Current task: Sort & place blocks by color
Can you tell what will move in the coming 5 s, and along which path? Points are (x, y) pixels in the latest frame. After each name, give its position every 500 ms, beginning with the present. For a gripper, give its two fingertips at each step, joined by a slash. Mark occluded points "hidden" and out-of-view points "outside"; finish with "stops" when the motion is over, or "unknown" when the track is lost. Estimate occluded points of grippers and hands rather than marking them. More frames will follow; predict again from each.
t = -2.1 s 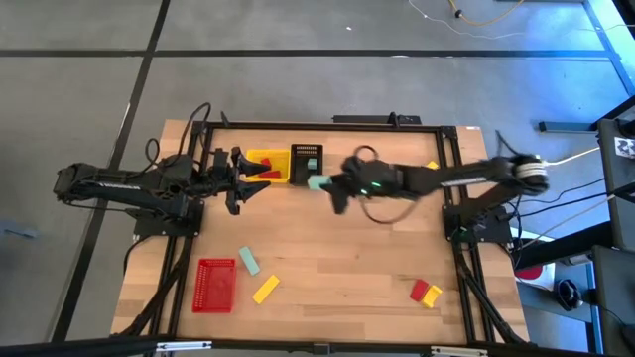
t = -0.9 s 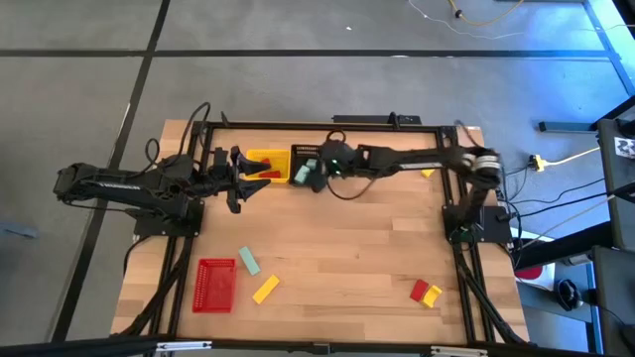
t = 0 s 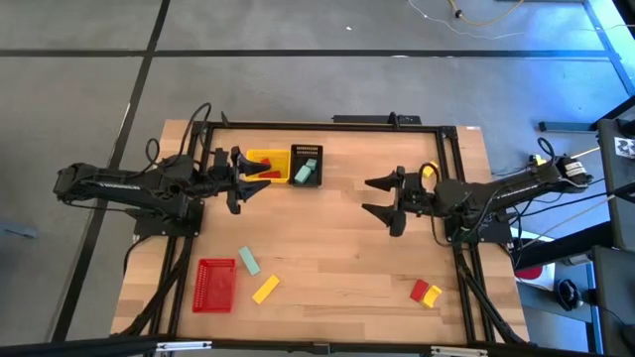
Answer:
long teal block: (249, 261) (249, 261) (249, 261) hidden hidden (249, 261) hidden hidden hidden (280, 169) (280, 188)
robot's left gripper: (271, 168)/(271, 181) (271, 167)/(271, 181) (271, 232)/(267, 247) (260, 258)/(251, 271) (256, 260)/(248, 273) (268, 244)/(262, 257) (260, 247)/(259, 261) (256, 246)/(254, 258) (263, 232)/(262, 240) (283, 163)/(284, 171) (283, 185)/(283, 191)

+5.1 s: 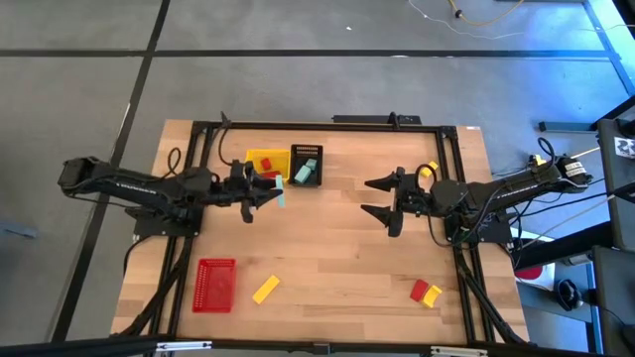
long teal block: (280, 191) (283, 186) (297, 158) (305, 159) stops
robot's left gripper: (283, 185)/(283, 191) (283, 183)/(284, 189) (299, 153)/(303, 157) (306, 154)/(311, 158) (302, 155)/(313, 163) (301, 159)/(306, 172) (282, 188)/(282, 205) stops
robot's right gripper: (361, 206)/(365, 184) (361, 206)/(365, 184) (361, 206)/(365, 184) (361, 206)/(365, 184) (361, 206)/(365, 184) (361, 206)/(365, 184) (361, 206)/(365, 184) (361, 204)/(365, 186) (388, 272)/(399, 269) (407, 289)/(429, 289) (406, 283)/(430, 282)

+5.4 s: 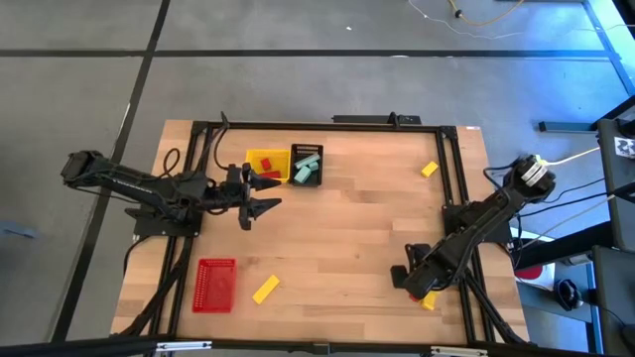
red wedge block: (418, 292) (416, 292) (412, 294) (412, 294) hidden (333, 215) (332, 208) (329, 204) (321, 201) (300, 181) (279, 161)
robot's left gripper: (281, 183)/(282, 199) (281, 183)/(282, 199) (281, 183)/(281, 199) (281, 183)/(281, 199) (280, 179)/(281, 195) (276, 180)/(274, 195) (276, 181)/(274, 196) (276, 182)/(274, 196) (275, 176)/(274, 190) (272, 170)/(270, 184) (271, 168)/(268, 182)
robot's right gripper: (405, 285)/(428, 285) (402, 285)/(425, 285) (396, 287)/(418, 286) (399, 292)/(416, 289) (400, 285)/(407, 283) (336, 233)/(338, 228) (327, 204)/(327, 198) (327, 204)/(327, 198) (315, 209)/(317, 203) (275, 167)/(279, 163) (275, 160)/(280, 157)

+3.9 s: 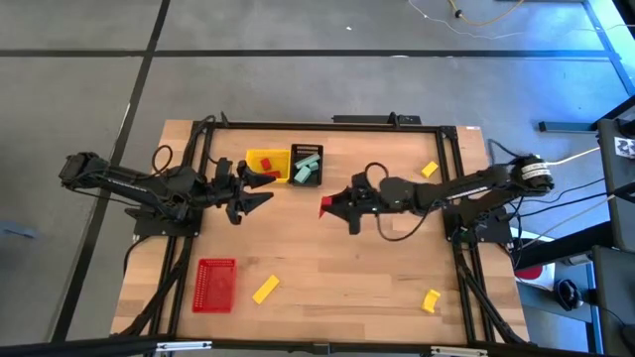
red wedge block: (325, 205) (304, 185) (283, 165) (278, 164) stops
robot's left gripper: (276, 179)/(274, 193) (273, 172)/(271, 186) (271, 168)/(268, 182) (271, 168)/(268, 182) (271, 168)/(268, 182) (272, 171)/(270, 187) (276, 179)/(275, 195) (276, 179)/(275, 195) (275, 177)/(275, 193) stops
robot's right gripper: (322, 207)/(323, 202) (279, 176)/(283, 171) (274, 162)/(279, 158) (273, 158)/(284, 152) (290, 168)/(298, 156) (348, 188)/(351, 177) (361, 193)/(361, 176) (361, 193)/(361, 177) (361, 179)/(363, 167) (413, 164)/(430, 167) (423, 165)/(437, 174)

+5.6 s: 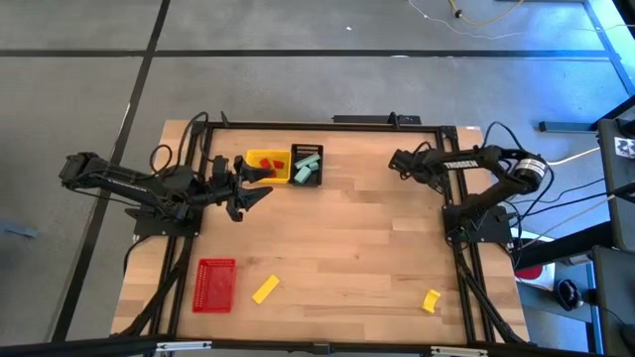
short yellow block: hidden hidden hidden (349, 199) (354, 206) (346, 209) (333, 210) (331, 209) (331, 210) (305, 203) (279, 195)
robot's left gripper: (274, 172)/(273, 187) (273, 172)/(273, 187) (273, 172)/(273, 187) (275, 179)/(271, 195) (275, 180)/(272, 195) (282, 181)/(280, 195) (321, 200)/(323, 217) (331, 202)/(332, 219) (331, 204)/(332, 213) (315, 196)/(316, 204) (278, 190)/(278, 197)
robot's right gripper: (419, 168)/(432, 177) (421, 173)/(427, 176) (388, 158)/(395, 158) (352, 209)/(353, 203) (360, 217)/(359, 209) (356, 218)/(356, 209) (337, 221)/(337, 213) (336, 221)/(336, 213) (336, 221)/(336, 213) (349, 217)/(351, 198) (363, 206)/(365, 187)

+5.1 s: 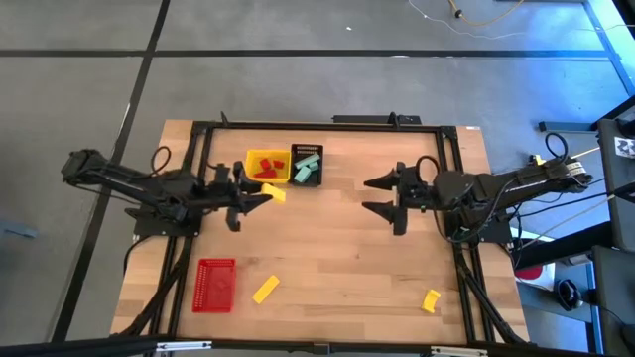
short yellow block: (274, 193) (253, 224) (232, 255) hidden hidden (218, 300) stops
robot's left gripper: (273, 188)/(273, 195) (269, 184)/(269, 192) (256, 227)/(256, 234) (213, 286)/(213, 293) (215, 287)/(214, 295) (217, 282)/(217, 295) (225, 278)/(230, 290) (250, 283)/(262, 293) (262, 286)/(274, 295) stops

